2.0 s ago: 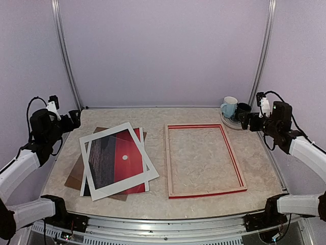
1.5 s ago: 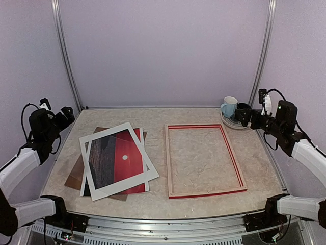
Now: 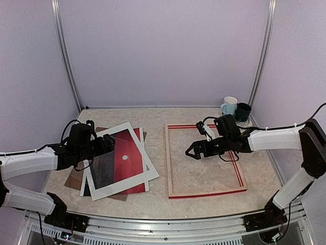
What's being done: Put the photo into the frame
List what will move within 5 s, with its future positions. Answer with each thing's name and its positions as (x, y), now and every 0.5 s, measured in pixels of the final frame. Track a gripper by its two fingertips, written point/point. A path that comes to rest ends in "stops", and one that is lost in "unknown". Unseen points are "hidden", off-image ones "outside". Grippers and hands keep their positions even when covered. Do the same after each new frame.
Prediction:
robot's left gripper: (97, 148)/(114, 141) (102, 159)/(119, 154) (102, 166)/(119, 160) (103, 168)/(119, 163) (103, 169)/(119, 164) (103, 169)/(120, 164) (104, 168)/(120, 163) (105, 167)/(122, 162) (108, 167)/(124, 163) stops
robot's right gripper: (186, 153)/(200, 151) (155, 149)/(171, 147) (144, 145)/(160, 146) (140, 141)/(157, 142) (143, 149)/(159, 147) (144, 149)/(158, 149) (143, 151)/(157, 151) (147, 156)/(159, 158) (148, 160)/(158, 163) (148, 159)/(155, 162) (153, 165)/(155, 166)

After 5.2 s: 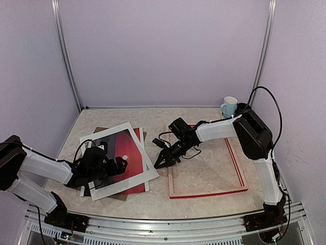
clear plastic sheet: (120, 158) (121, 157) (127, 155) (144, 155) (162, 154) (180, 154) (187, 156) (192, 157) (196, 158) (199, 157) (201, 157)
robot's left gripper: (111, 167)/(127, 163) (110, 168)/(126, 164) (102, 155)/(117, 149) (100, 158)/(116, 152) (101, 159)/(118, 155) (104, 161)/(120, 157) (106, 161)/(122, 157) (107, 161)/(123, 157) (116, 157)/(132, 153) (131, 156)/(148, 153) (139, 157)/(156, 155)
robot's right gripper: (155, 168)/(156, 168) (158, 171)/(158, 171) (161, 164)/(161, 164) (177, 165)/(178, 165) (196, 164)/(196, 164) (208, 163)/(208, 163) (215, 168)/(215, 168) (219, 170)/(219, 170) (224, 171)/(225, 171) (229, 171)/(229, 171) (231, 171)/(232, 171)

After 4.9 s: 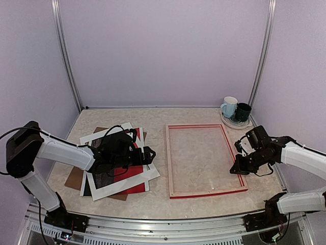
clear plastic sheet: (201, 157) (202, 157) (202, 157) (202, 157) (202, 157) (202, 157) (202, 157) (202, 157) (200, 157) (195, 156) (193, 156)
red wooden picture frame: (202, 158) (202, 158) (202, 158) (202, 158) (201, 158) (201, 158) (201, 158) (201, 158) (199, 158) (193, 158) (192, 158)
robot's left gripper: (138, 156)/(155, 154) (140, 158)/(157, 156) (140, 158)/(158, 156) (141, 158)/(158, 156) (143, 157)/(160, 155) (151, 154)/(169, 152) (157, 159)/(172, 160) (160, 160)/(171, 160) (162, 159)/(168, 159) (155, 157)/(161, 157) (152, 157)/(160, 157)
robot's right gripper: (231, 171)/(231, 171) (232, 171)/(232, 171) (234, 171)/(234, 171) (235, 172)/(235, 172) (235, 171)/(235, 171) (230, 168)/(235, 169) (226, 166)/(234, 167) (224, 162)/(233, 163) (220, 163)/(231, 165) (214, 166)/(224, 169) (212, 164)/(220, 169)

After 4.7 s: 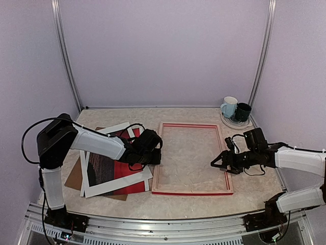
robot's left gripper: (153, 157)/(159, 157) (152, 155)/(162, 155) (150, 154)/(162, 155) (144, 155)/(156, 155) (145, 154)/(158, 155) (146, 155)/(159, 156) stops
robot's right gripper: (212, 164)/(220, 168) (212, 167)/(219, 171) (214, 169)/(216, 170) (214, 168)/(215, 168) (214, 165)/(214, 165) (213, 164)/(213, 164) (212, 162)/(212, 162) stops

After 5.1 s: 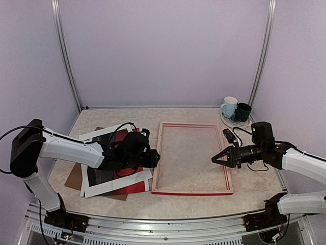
robot's left gripper: (147, 157)/(159, 157) (147, 157)/(159, 157) (147, 157)/(159, 158) (147, 158)/(159, 158) (146, 160)/(158, 161) (145, 162)/(157, 162) (142, 163)/(154, 163) stops
robot's right gripper: (212, 160)/(212, 160) (212, 160)/(212, 160) (213, 160)/(213, 160) (211, 164)/(215, 168) (209, 167)/(217, 173) (209, 168)/(218, 175) (209, 156)/(217, 164) (207, 151)/(210, 155) (209, 157)/(209, 158) (207, 150)/(207, 150) (205, 147)/(205, 147)

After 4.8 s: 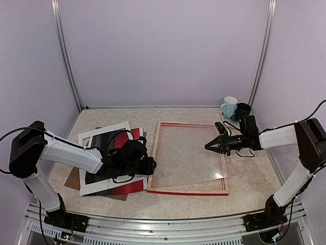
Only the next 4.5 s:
robot's left gripper: (144, 164)/(156, 165) (144, 165)/(156, 166) (143, 165)/(155, 165) (143, 165)/(155, 165) (142, 164)/(155, 165) (142, 165)/(154, 165) (142, 165)/(154, 165) (140, 162)/(153, 162) (119, 150)/(134, 147) (111, 155)/(130, 150)
robot's right gripper: (205, 147)/(205, 147) (203, 145)/(203, 145) (203, 143)/(203, 143) (203, 146)/(203, 146) (203, 146)/(207, 151) (205, 144)/(209, 151) (206, 144)/(207, 147) (205, 137)/(205, 137) (200, 118)/(200, 118) (197, 149)/(197, 149)

